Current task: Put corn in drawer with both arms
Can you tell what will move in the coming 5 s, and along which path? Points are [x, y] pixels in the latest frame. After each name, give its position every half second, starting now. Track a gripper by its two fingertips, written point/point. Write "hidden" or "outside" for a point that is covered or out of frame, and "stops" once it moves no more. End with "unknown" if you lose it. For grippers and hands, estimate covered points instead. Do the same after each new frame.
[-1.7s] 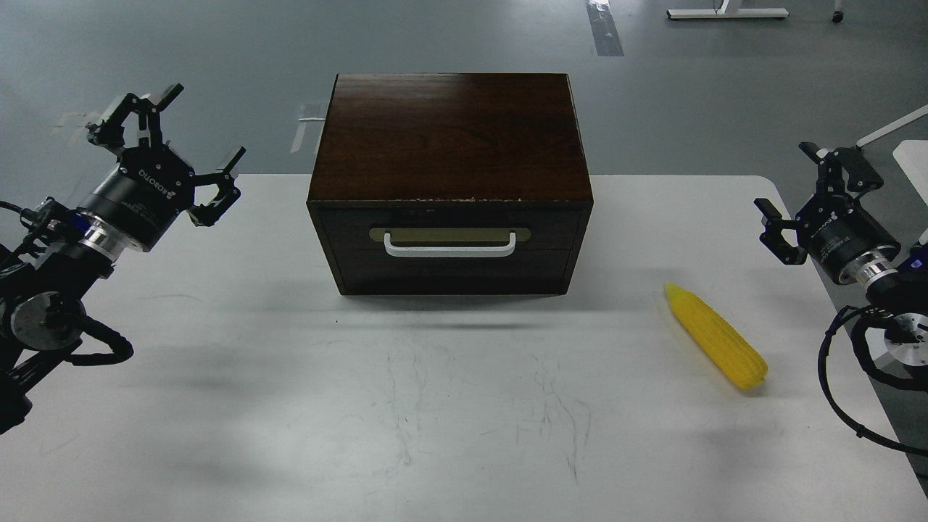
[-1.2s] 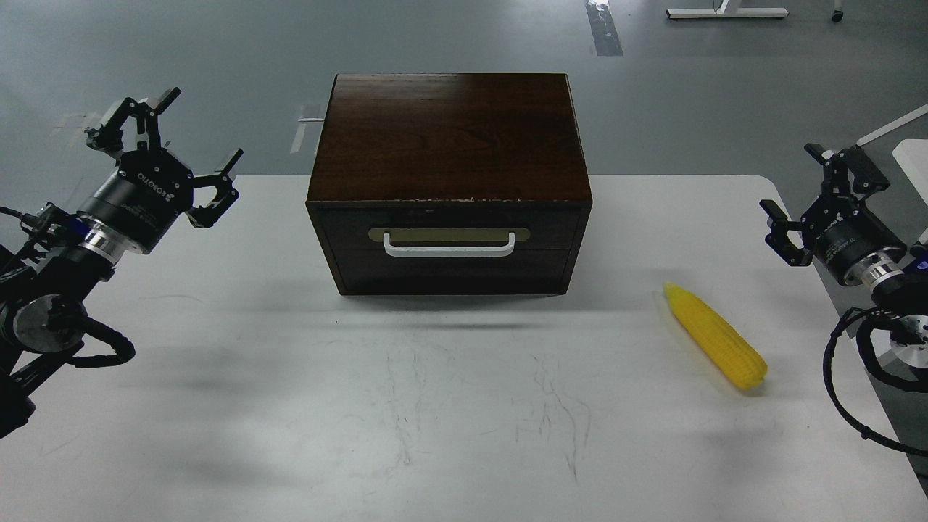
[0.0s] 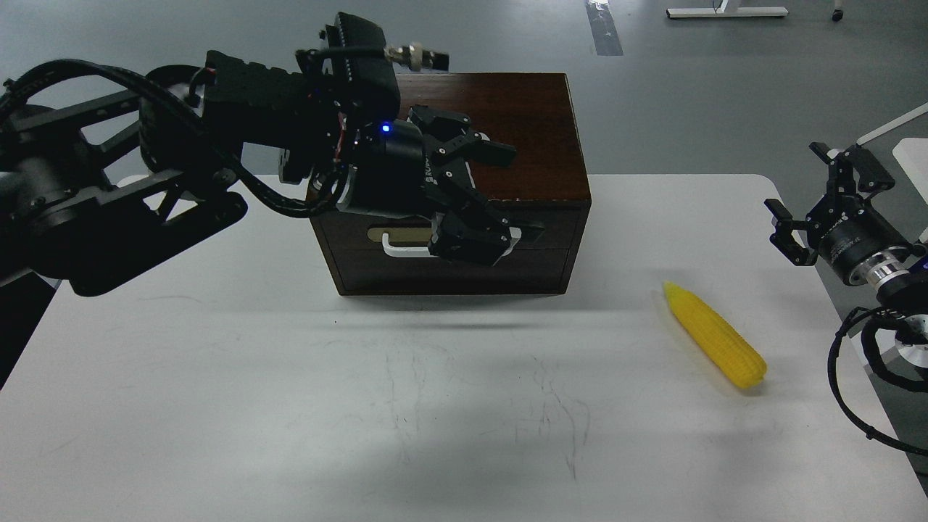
wooden drawer with white handle: [450, 239] [450, 239] [450, 239] [450, 239] [450, 240] [451, 248] [453, 257] [454, 264] stops
robot's left gripper: [535, 239]/[512, 169] [498, 294]/[487, 227] [479, 296]/[465, 233] [467, 299]/[452, 239] [458, 311]/[443, 252] [469, 337]/[459, 274] [472, 384]/[472, 315] [471, 397]/[474, 325] [465, 417]/[470, 344] [463, 399]/[466, 328] [454, 400]/[460, 329]

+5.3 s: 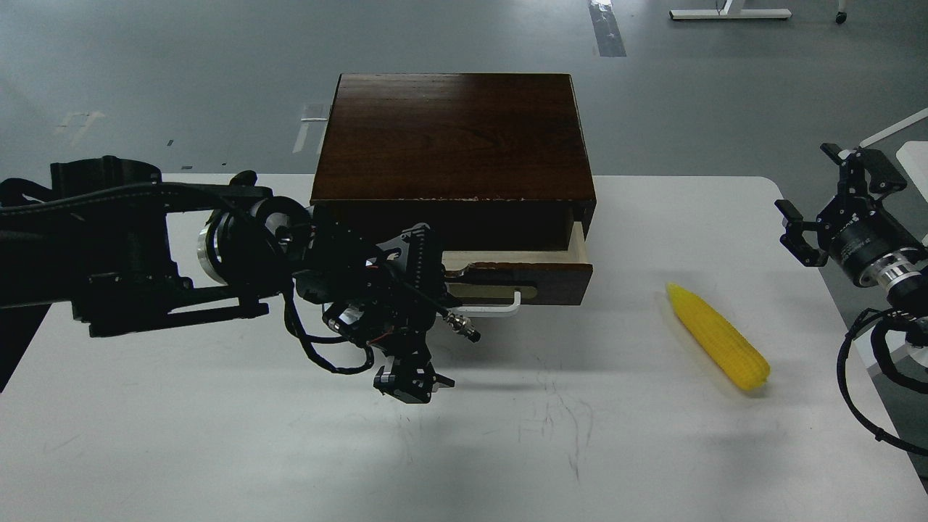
robot's left gripper: [452, 393]/[461, 321] [440, 393]/[457, 322] [441, 398]/[467, 329] [443, 391]/[475, 323] [476, 340]/[508, 261] [460, 165]/[424, 145] [223, 47]/[248, 122] [196, 69]/[235, 138] [217, 73]/[254, 143] stops
robot's right gripper: [828, 148]/[784, 199] [830, 147]/[784, 199] [837, 152]/[792, 203] [838, 151]/[792, 203] [847, 150]/[801, 202] [852, 151]/[806, 203] [900, 111]/[860, 170] [772, 148]/[797, 180] [724, 313]/[768, 295] [720, 339]/[760, 314] [708, 342]/[709, 341]

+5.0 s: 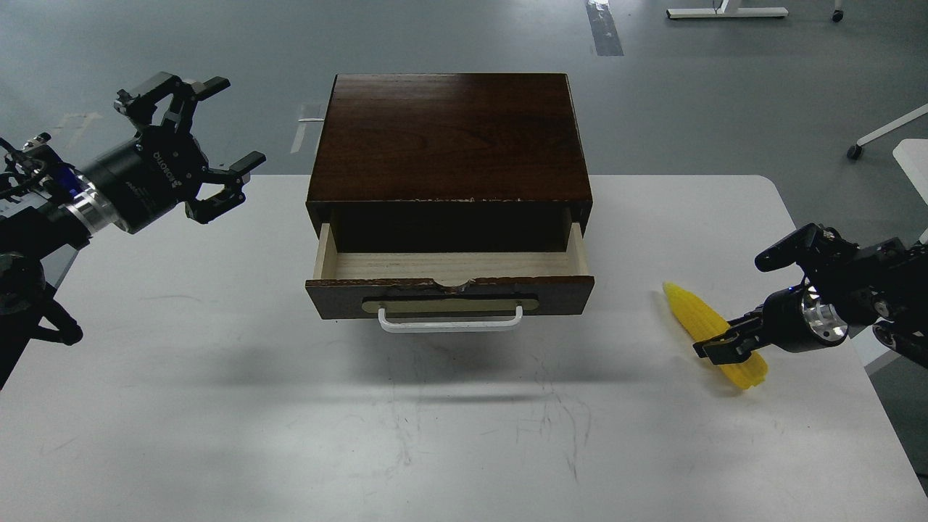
yellow corn cob: [716, 338] [709, 277] [603, 265] [496, 253] [435, 248] [447, 249] [457, 249] [462, 252] stops
robot's left gripper: [216, 75]/[254, 144] [214, 69]/[252, 139] [215, 67]/[254, 137] [209, 65]/[248, 135] [207, 65]/[247, 135] [201, 63]/[241, 133] stops
robot's right gripper: [708, 342]/[709, 342] [708, 282]/[708, 282] [578, 117]/[578, 117] [429, 207]/[429, 207] [449, 254]/[449, 254] [468, 257]/[468, 251] [473, 269]/[475, 242] [474, 273]/[476, 237] [475, 276]/[477, 233] [469, 268]/[473, 225] [441, 80]/[489, 50]

